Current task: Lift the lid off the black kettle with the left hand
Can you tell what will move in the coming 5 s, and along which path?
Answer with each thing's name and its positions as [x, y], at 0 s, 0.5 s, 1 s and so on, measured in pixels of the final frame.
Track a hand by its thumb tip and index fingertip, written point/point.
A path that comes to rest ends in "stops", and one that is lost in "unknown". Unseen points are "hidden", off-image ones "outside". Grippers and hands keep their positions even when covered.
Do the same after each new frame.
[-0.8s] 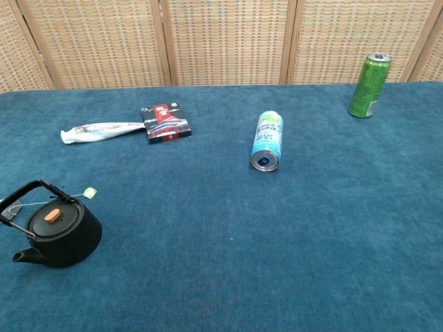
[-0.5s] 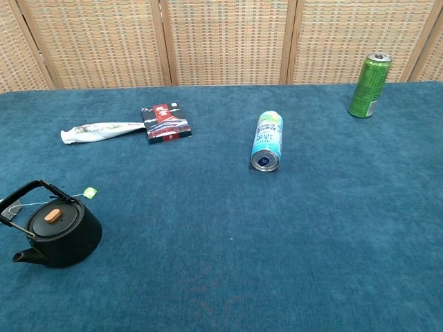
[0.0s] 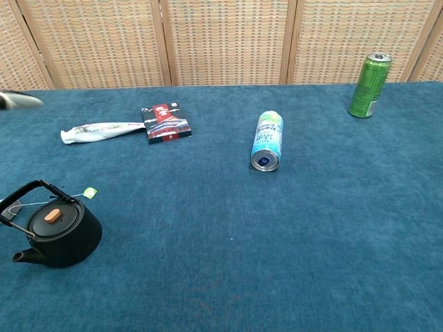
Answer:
black kettle: [60, 231] [60, 231] [61, 218] [65, 202] stops
black kettle lid with wooden knob: [54, 219] [54, 219] [55, 207] [57, 192] [58, 190] [58, 190] [58, 190] [59, 190] [59, 188] [48, 174] [10, 206]
left robot hand: [0, 187]/[42, 104] [40, 250]/[90, 156] [31, 228]/[71, 140] [35, 181]/[64, 102] [22, 169]/[44, 122] [35, 175]/[47, 152] [54, 186]/[62, 171] [61, 191]/[65, 180] [60, 190]/[63, 181] [45, 175]/[48, 166] [8, 207]/[9, 197]

